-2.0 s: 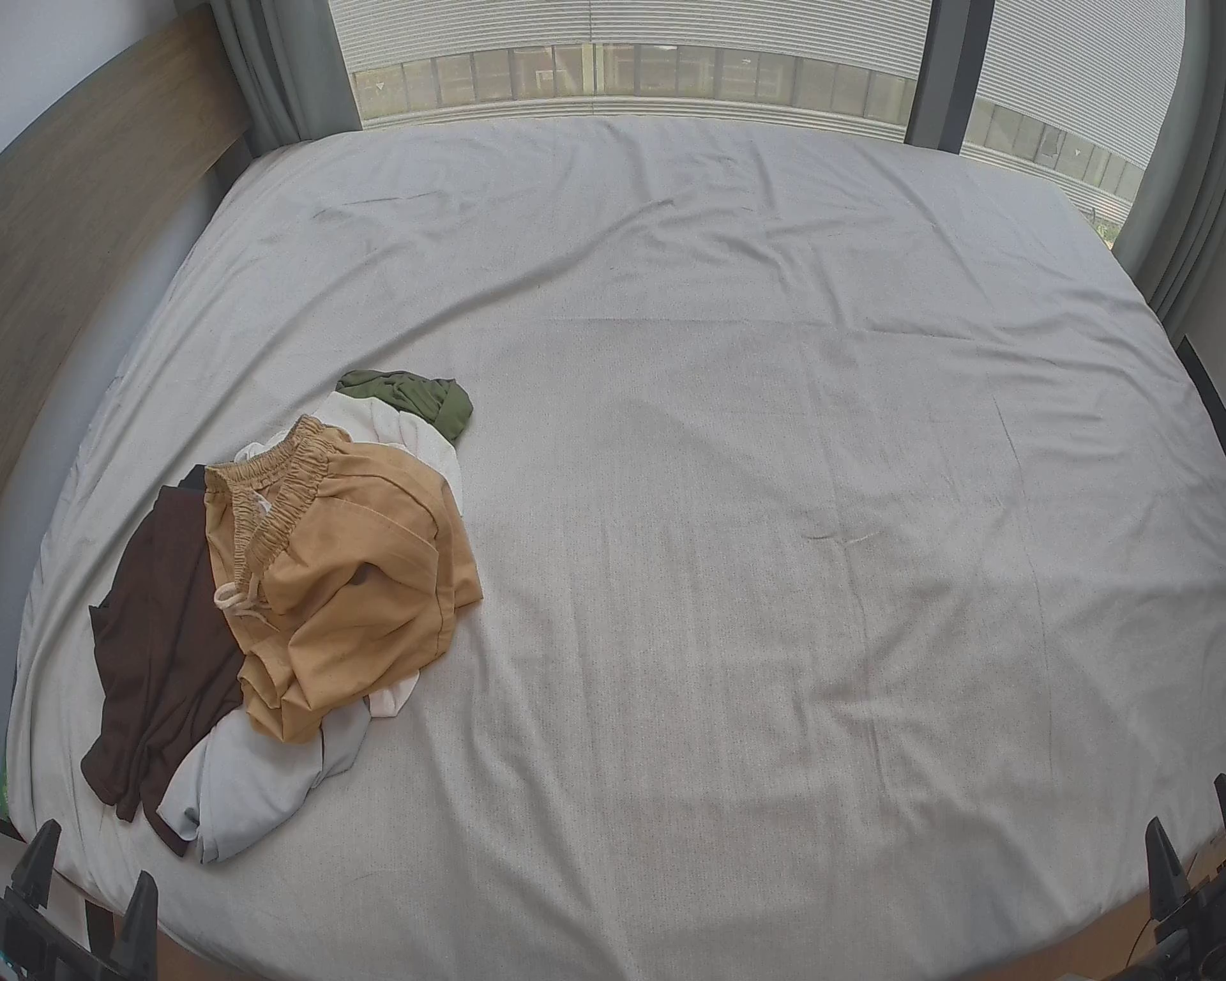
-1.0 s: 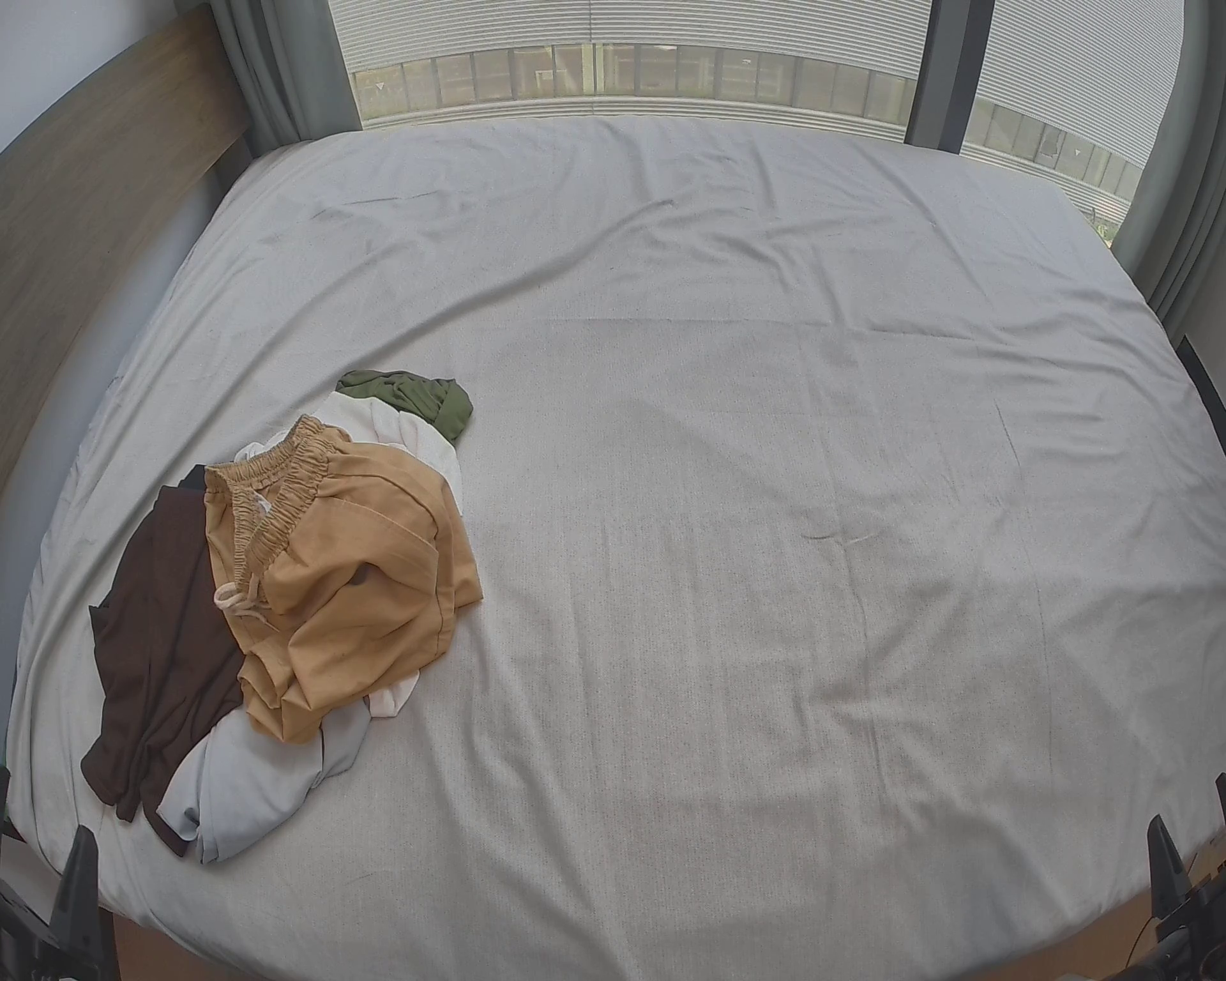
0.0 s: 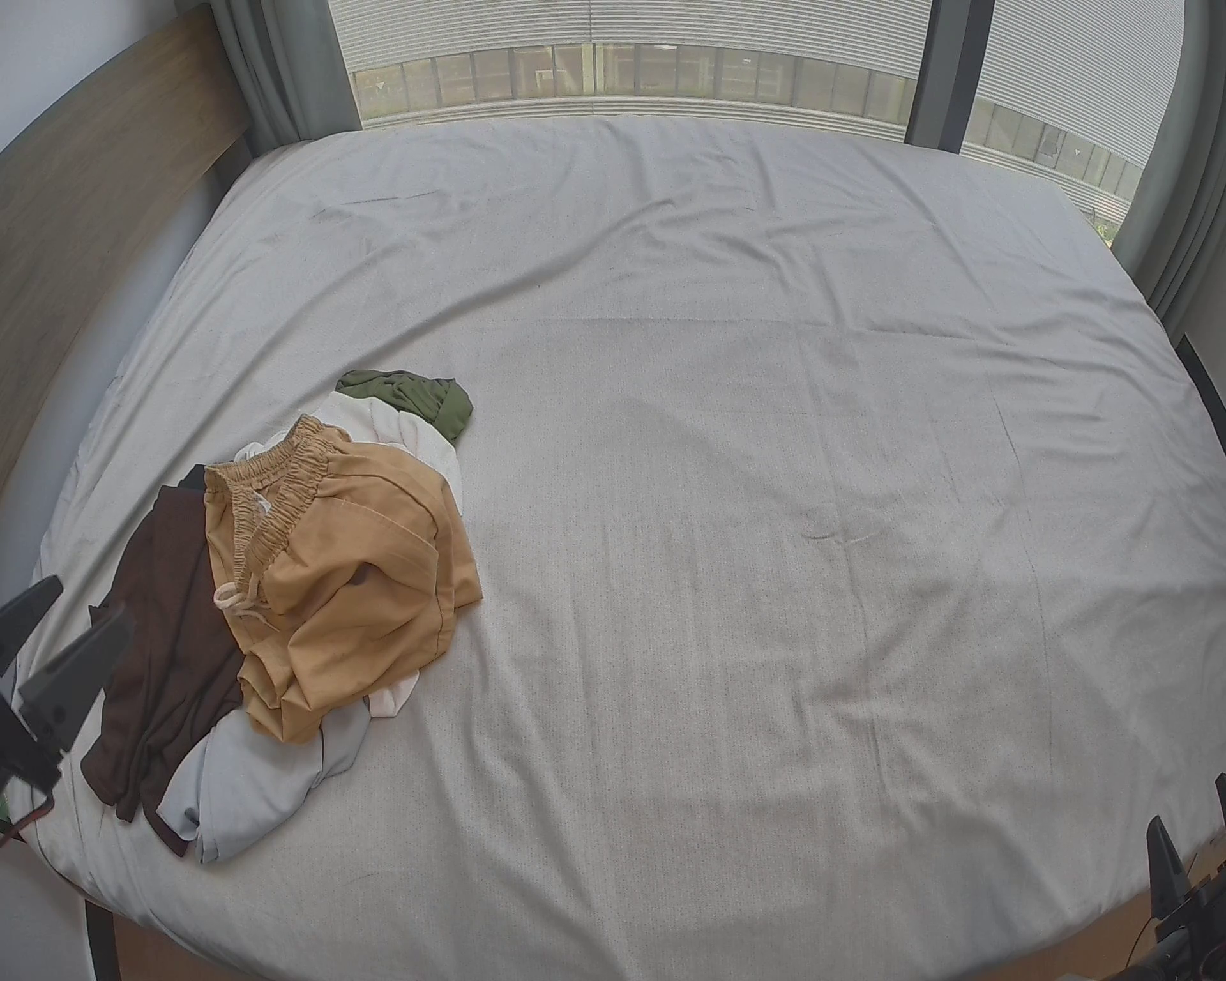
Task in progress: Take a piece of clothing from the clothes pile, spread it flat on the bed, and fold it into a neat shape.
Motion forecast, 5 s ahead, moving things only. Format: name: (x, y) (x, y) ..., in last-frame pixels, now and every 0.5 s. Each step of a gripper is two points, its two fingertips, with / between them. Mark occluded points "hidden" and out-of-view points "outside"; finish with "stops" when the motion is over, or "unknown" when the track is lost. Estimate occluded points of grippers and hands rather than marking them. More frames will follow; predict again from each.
tan drawstring shorts: (339, 569) (339, 569) (339, 569) (339, 569) (339, 569) (339, 569) (341, 570) (344, 572) (345, 569) (360, 552) (424, 523)
robot's left gripper: (56, 581)/(120, 614) (137, 552)/(199, 551) (173, 506)/(234, 495) (237, 467)/(298, 454) (280, 486)/(341, 474) (311, 502)/(366, 497) (335, 516)/(378, 517) (347, 498)/(384, 502) (362, 494)/(365, 493) (406, 427)/(409, 427) (506, 339)/(511, 339)

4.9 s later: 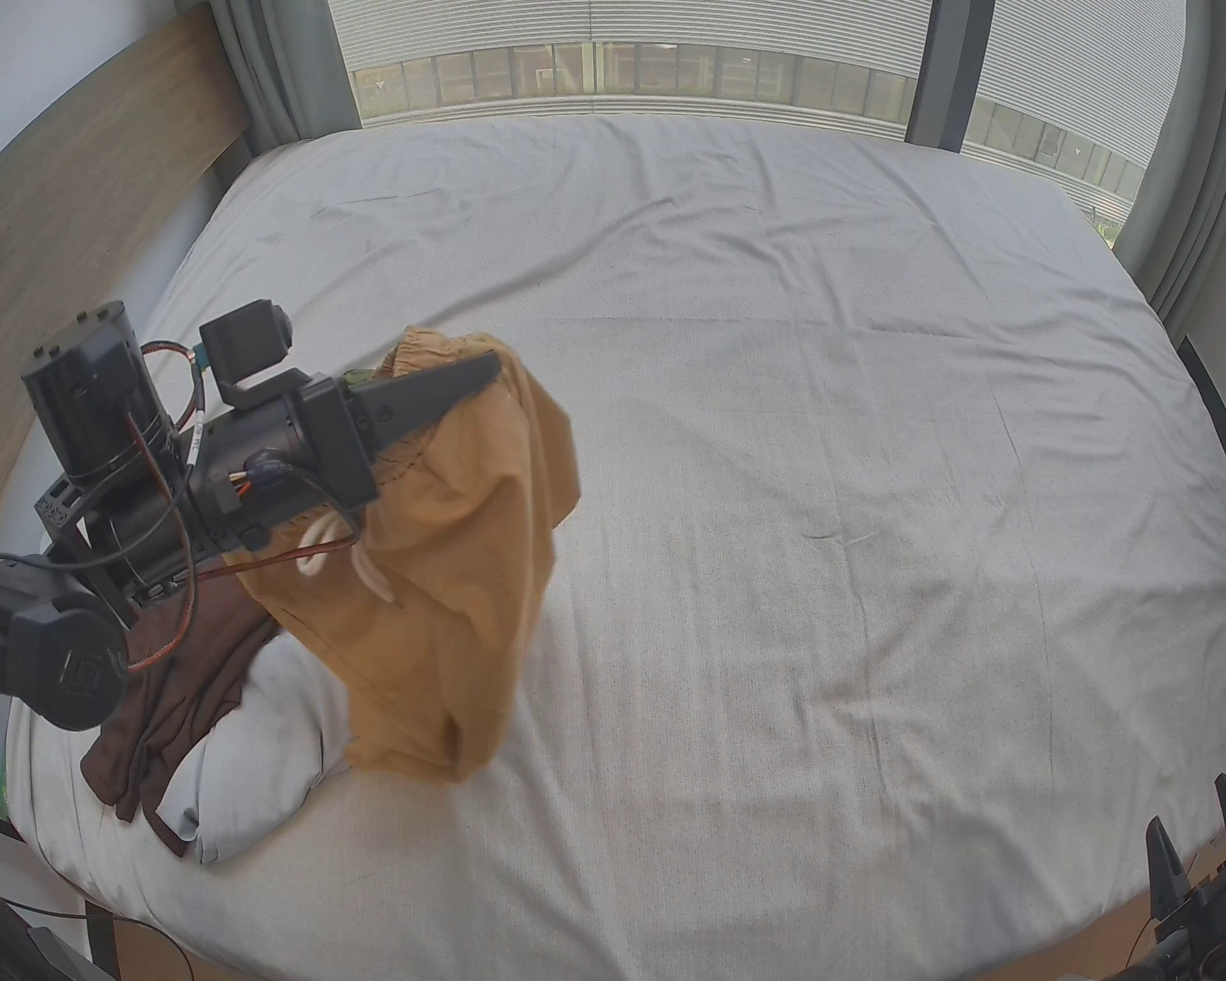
tan drawstring shorts: (414, 538) (464, 461) (507, 408) (539, 393) (561, 387) (573, 403) (574, 420) (556, 418) (542, 397) (556, 392) (564, 394)
robot's left gripper: (487, 358)/(492, 358) (543, 247)/(548, 246) (569, 76)/(575, 71) (585, 77)/(591, 72) (611, 25)/(618, 19) (628, 108)/(635, 103) (605, 112)/(611, 107) (541, 118)/(546, 113) (549, 58)/(555, 53) (586, 65)/(592, 60) (598, 70)/(604, 65)
robot's right gripper: (1160, 813)/(1222, 773) (1160, 813)/(1222, 773) (1160, 813)/(1223, 773) (1161, 813)/(1223, 773) (1160, 813)/(1222, 773) (1160, 813)/(1223, 773) (1160, 813)/(1223, 773) (1160, 813)/(1223, 773) (1162, 812)/(1224, 772) (1206, 763)/outside (1156, 602)/(1174, 584)

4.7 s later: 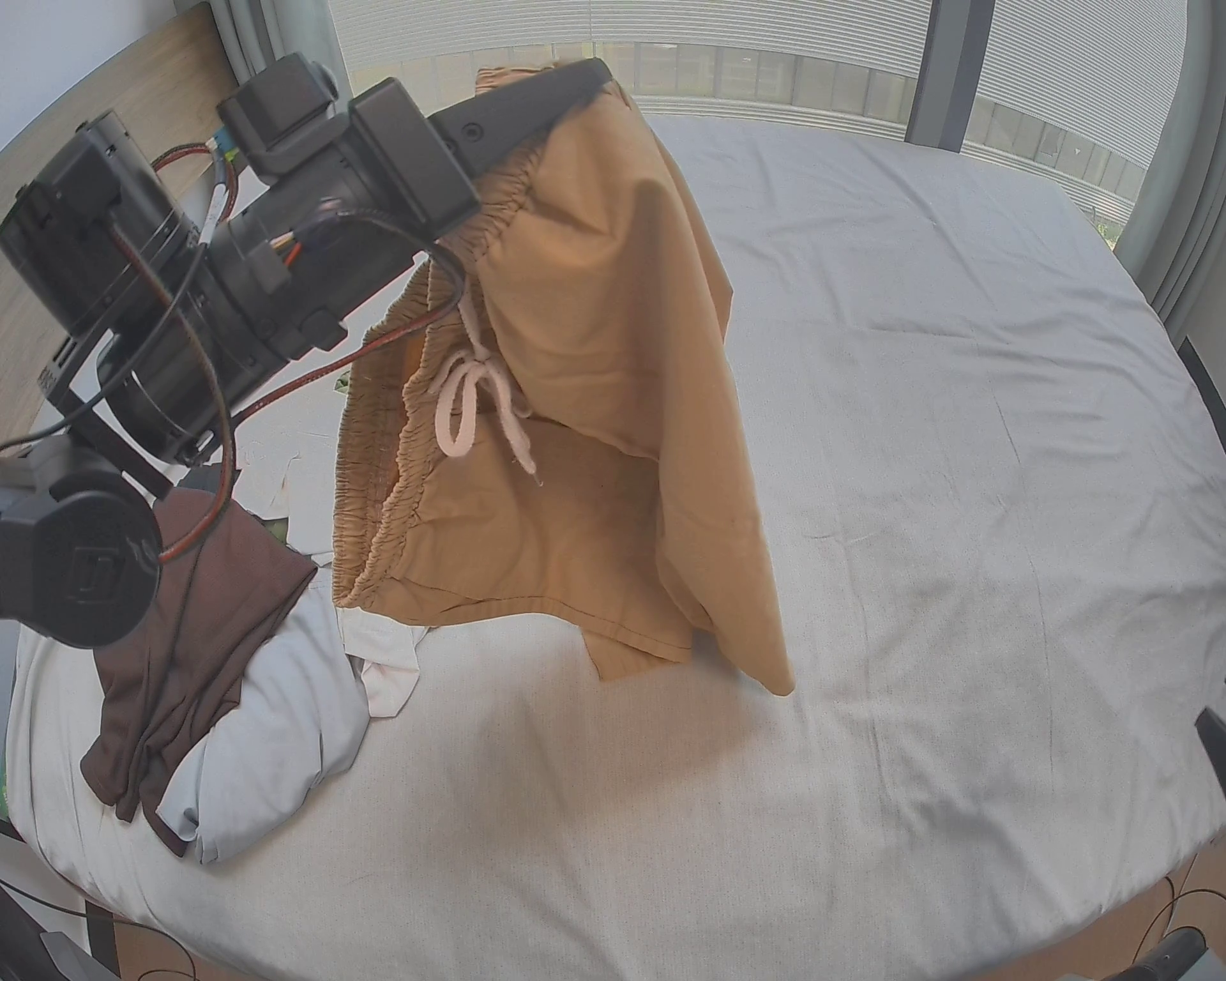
tan drawstring shorts: (563, 393) (565, 396) (566, 398) (567, 401) (567, 402) (563, 404) (559, 406) (552, 430) (536, 425) (536, 431) (552, 441)
robot's left gripper: (594, 68)/(600, 63) (598, 65)/(603, 60) (588, 75)/(594, 71) (581, 98)/(587, 94) (581, 102)/(587, 98) (582, 101)/(588, 97) (551, 109)/(557, 105) (509, 168)/(514, 166) (496, 144)/(501, 141) (501, 158)/(507, 155) (497, 167)/(503, 165)
robot's right gripper: (1207, 708)/outside (1081, 545)/(1099, 533) (904, 501)/(943, 513) (806, 572)/(851, 592) (754, 553)/(805, 576) (723, 526)/(766, 559) (709, 547)/(749, 577) (695, 550)/(735, 578) (680, 566)/(721, 592) (680, 532)/(705, 553) (731, 544)/(733, 546)

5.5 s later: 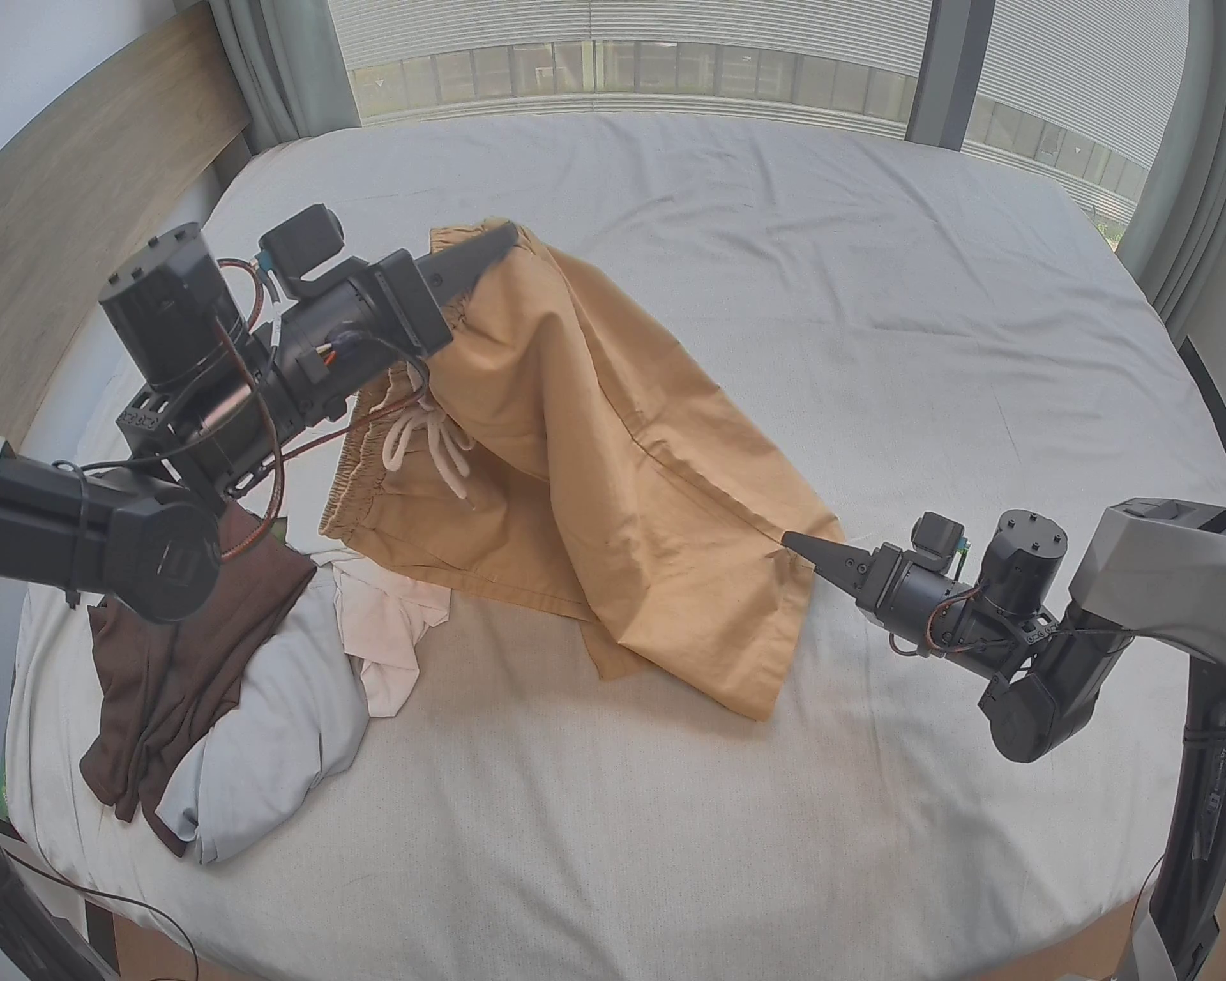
tan drawstring shorts: (571, 477) (573, 487) (573, 487) (574, 481) (585, 462) (614, 443) (646, 431) (673, 430) (711, 429) (690, 468) (642, 508)
robot's left gripper: (504, 231)/(509, 230) (516, 255)/(522, 254) (513, 255)/(519, 254) (512, 257)/(517, 256) (483, 229)/(487, 227) (419, 281)/(422, 280) (380, 311)/(383, 310) (371, 336)/(374, 335) (357, 384)/(360, 384) (325, 421)/(327, 421) (288, 439)/(288, 439)
robot's right gripper: (789, 533)/(806, 551) (767, 549)/(796, 571) (725, 529)/(755, 547) (746, 533)/(747, 534) (796, 458)/(797, 460) (902, 377)/(902, 379) (989, 301)/(989, 304) (1022, 271)/(1022, 274) (1088, 217)/(1086, 220) (1058, 268)/(1057, 271) (1056, 307)/(1054, 309)

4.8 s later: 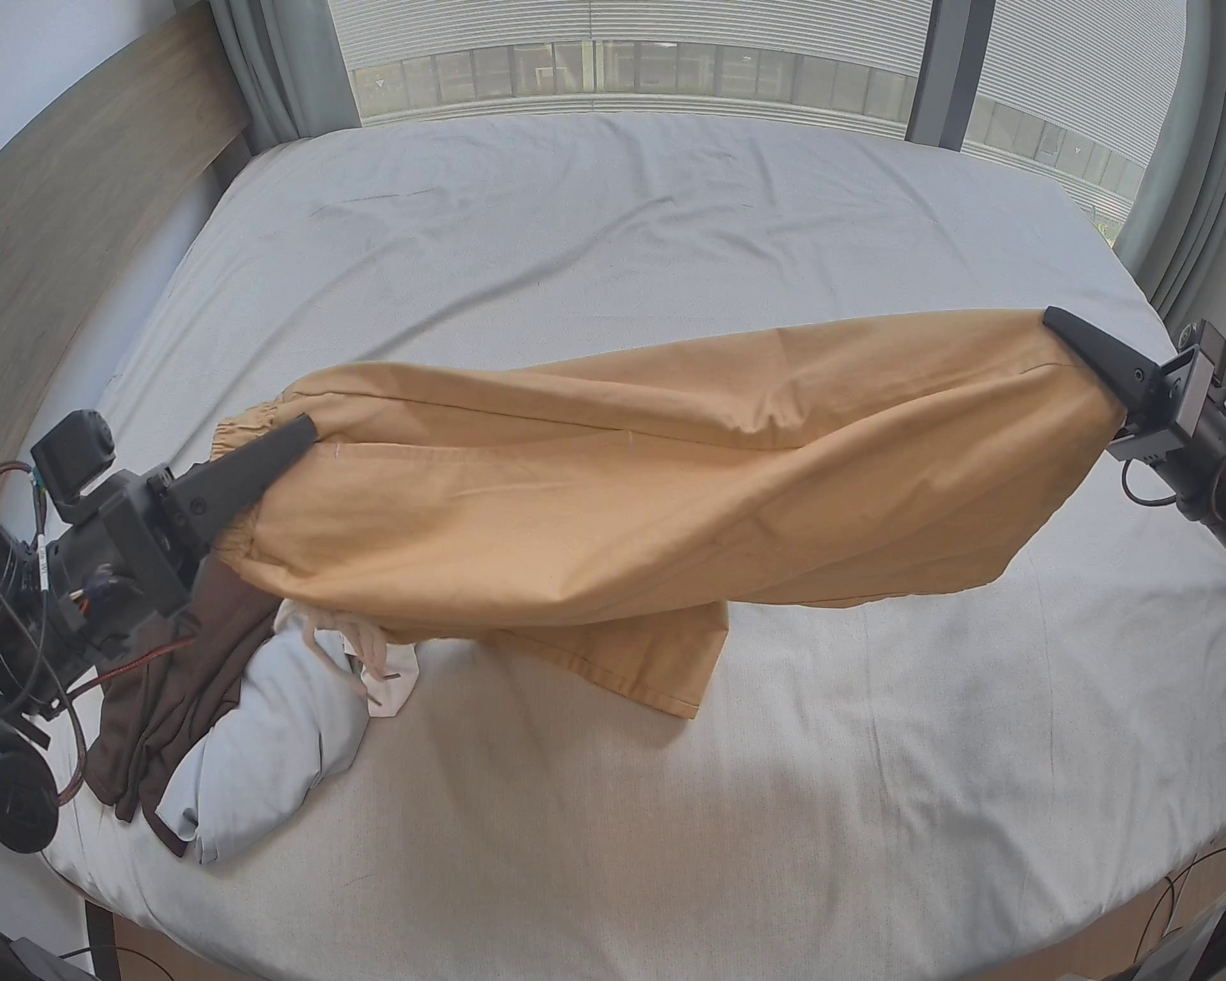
tan drawstring shorts: (657, 496) (621, 525) (651, 494) (649, 486) (647, 477) (639, 461) (626, 448) (621, 445) (616, 446) (610, 456) (594, 482)
robot's left gripper: (304, 422)/(305, 423) (278, 396)/(277, 396) (325, 384)/(327, 384) (336, 354)/(338, 353) (333, 321)/(335, 320) (320, 299)/(322, 297) (327, 247)/(329, 245) (359, 268)/(362, 266) (375, 260)/(378, 258) (396, 274)/(400, 272) (390, 303)/(437, 270)
robot's right gripper: (1053, 307)/(1051, 309) (1057, 301)/(1056, 304) (1054, 297)/(1052, 299) (1047, 309)/(1046, 311) (1045, 316)/(1043, 318) (1043, 308)/(1042, 310) (981, 280)/(981, 282) (952, 278)/(952, 280) (912, 264)/(912, 266) (882, 271)/(882, 273) (872, 261)/(876, 288)

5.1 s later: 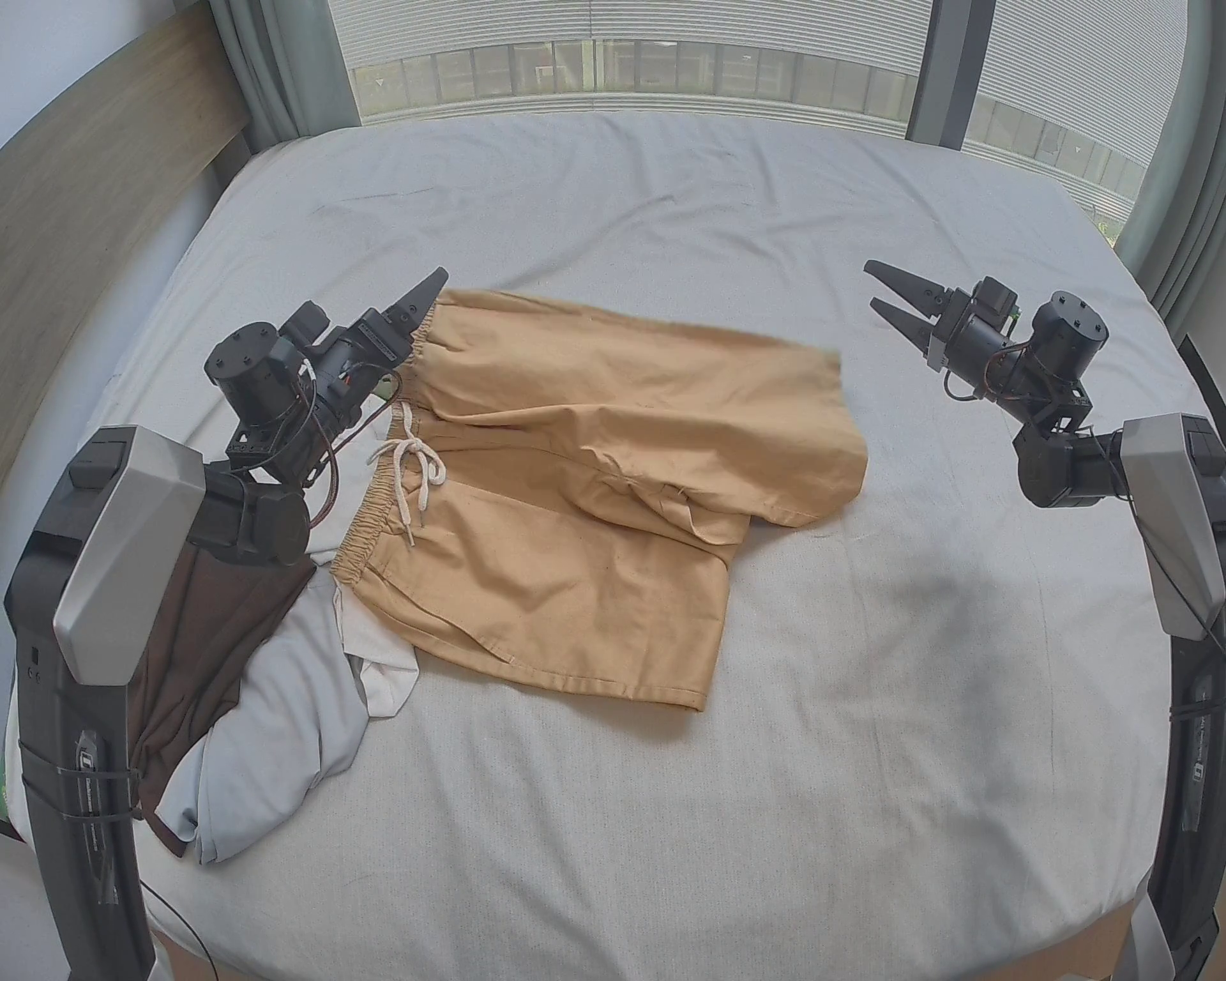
tan drawstring shorts: (590, 489) (588, 504) (588, 504) (588, 504) (588, 504) (593, 511) (600, 519) (594, 512) (586, 501) (580, 493) (580, 491)
robot's left gripper: (393, 310)/(441, 275) (379, 329)/(429, 290) (382, 429)/(432, 408) (374, 448)/(435, 462) (377, 451)/(437, 465) (378, 455)/(438, 468) (384, 463)/(444, 477) (388, 472)/(448, 486) (391, 481)/(452, 496) (393, 485)/(453, 500) (394, 489)/(455, 505)
robot's right gripper: (871, 262)/(877, 297) (866, 327)/(875, 365) (800, 461)/(823, 487) (722, 543)/(759, 556) (694, 550)/(740, 556) (708, 584)/(710, 584) (717, 610)/(720, 610) (676, 545)/(678, 545) (627, 540)/(629, 540) (595, 545)/(597, 545) (539, 560)/(594, 551)

